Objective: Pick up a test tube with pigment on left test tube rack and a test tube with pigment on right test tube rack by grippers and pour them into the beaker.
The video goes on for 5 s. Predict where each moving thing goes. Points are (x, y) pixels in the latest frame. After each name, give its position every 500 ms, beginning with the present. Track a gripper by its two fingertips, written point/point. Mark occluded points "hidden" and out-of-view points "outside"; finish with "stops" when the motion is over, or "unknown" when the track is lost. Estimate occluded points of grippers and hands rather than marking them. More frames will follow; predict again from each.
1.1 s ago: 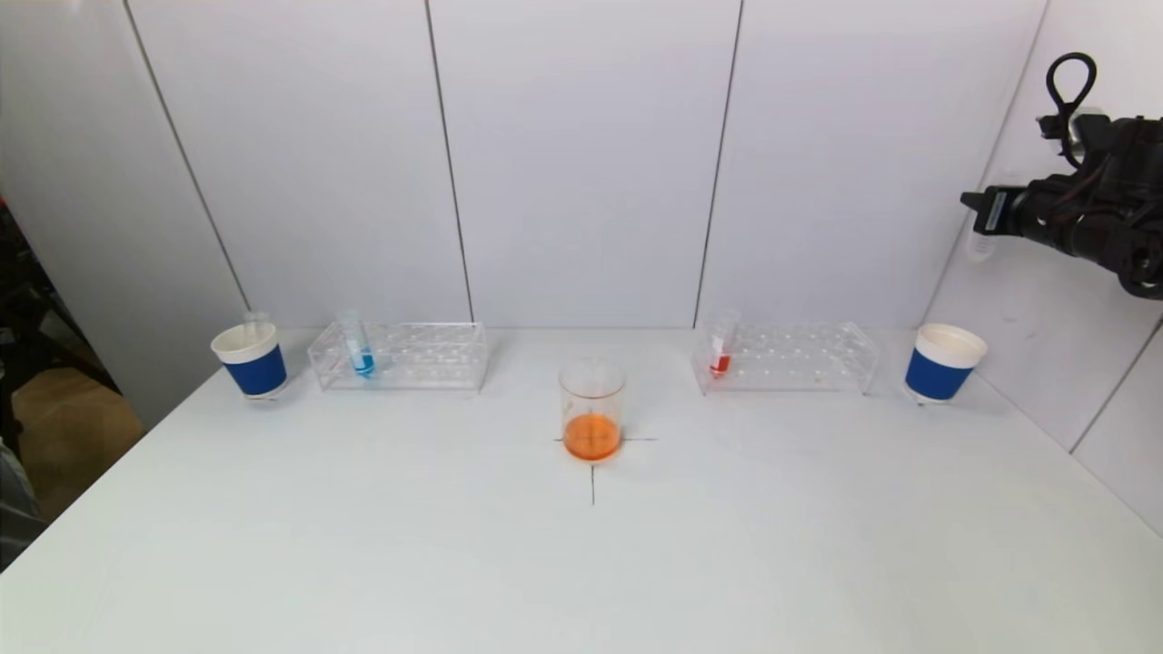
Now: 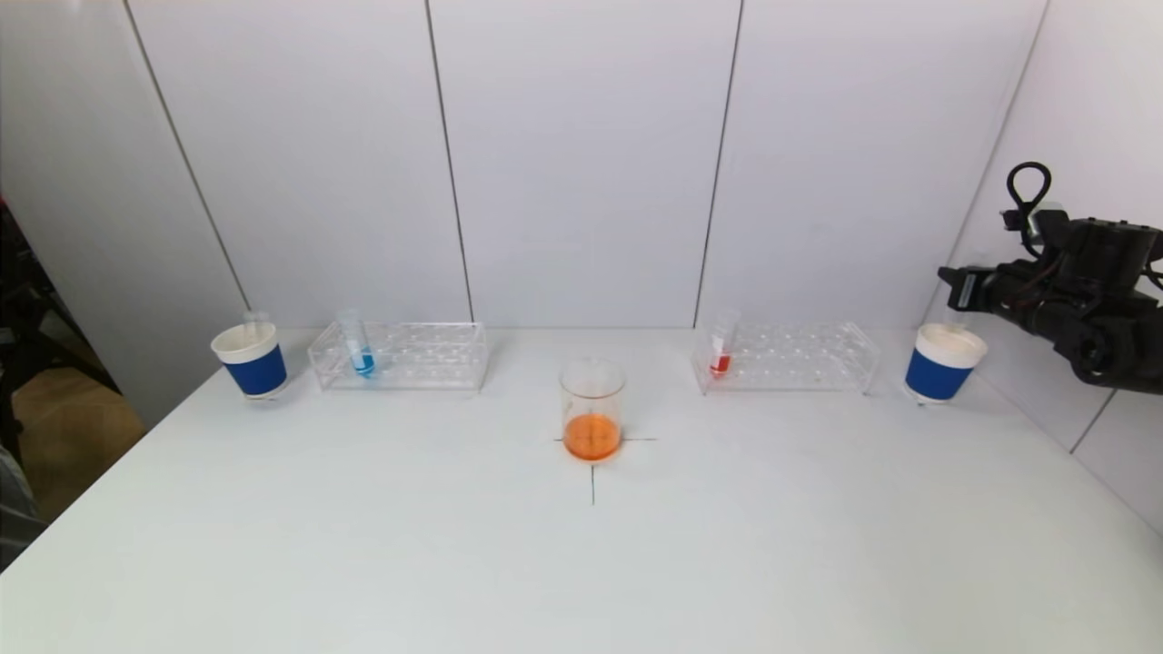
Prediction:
clear test tube: (967, 298) (957, 321) (950, 336) (947, 344) (947, 345) stops
robot's right gripper: (949, 263)/(971, 264) (940, 285)/(961, 286) (934, 305)/(955, 306) (934, 311)/(954, 312) (933, 311)/(954, 312) (926, 311)/(963, 314) (911, 309)/(981, 313) (914, 298)/(987, 302) (928, 311)/(1012, 313) (996, 354)/(1103, 351) (1119, 449)/outside

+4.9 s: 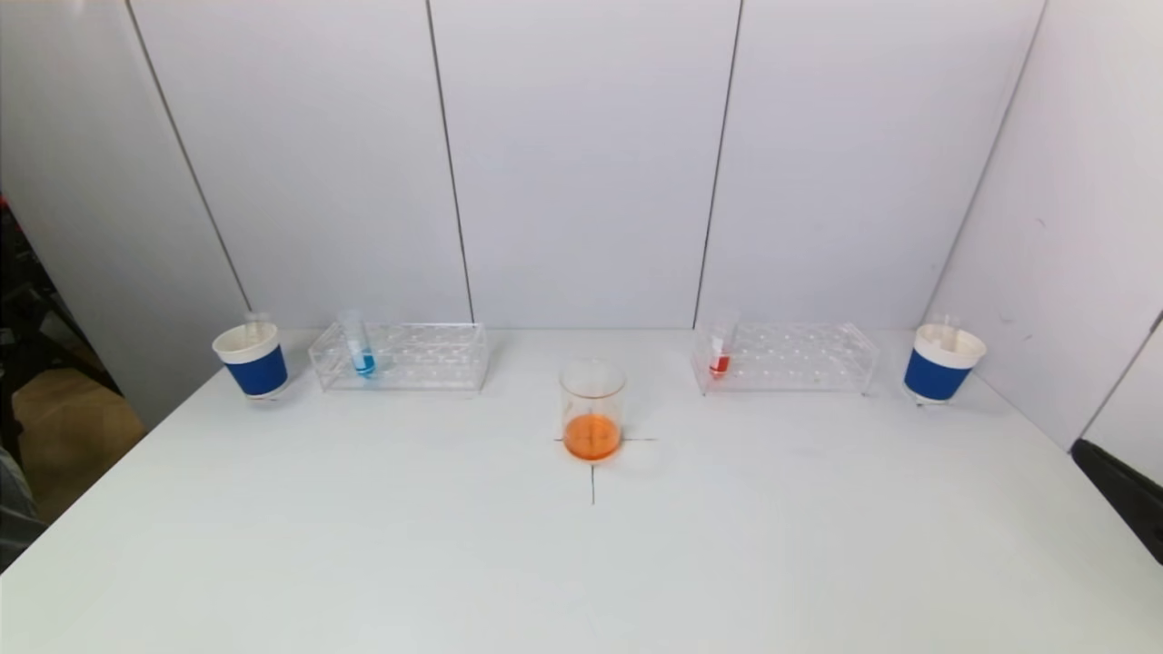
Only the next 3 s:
robot's right gripper: (1101, 432)/outside outside outside outside outside outside outside

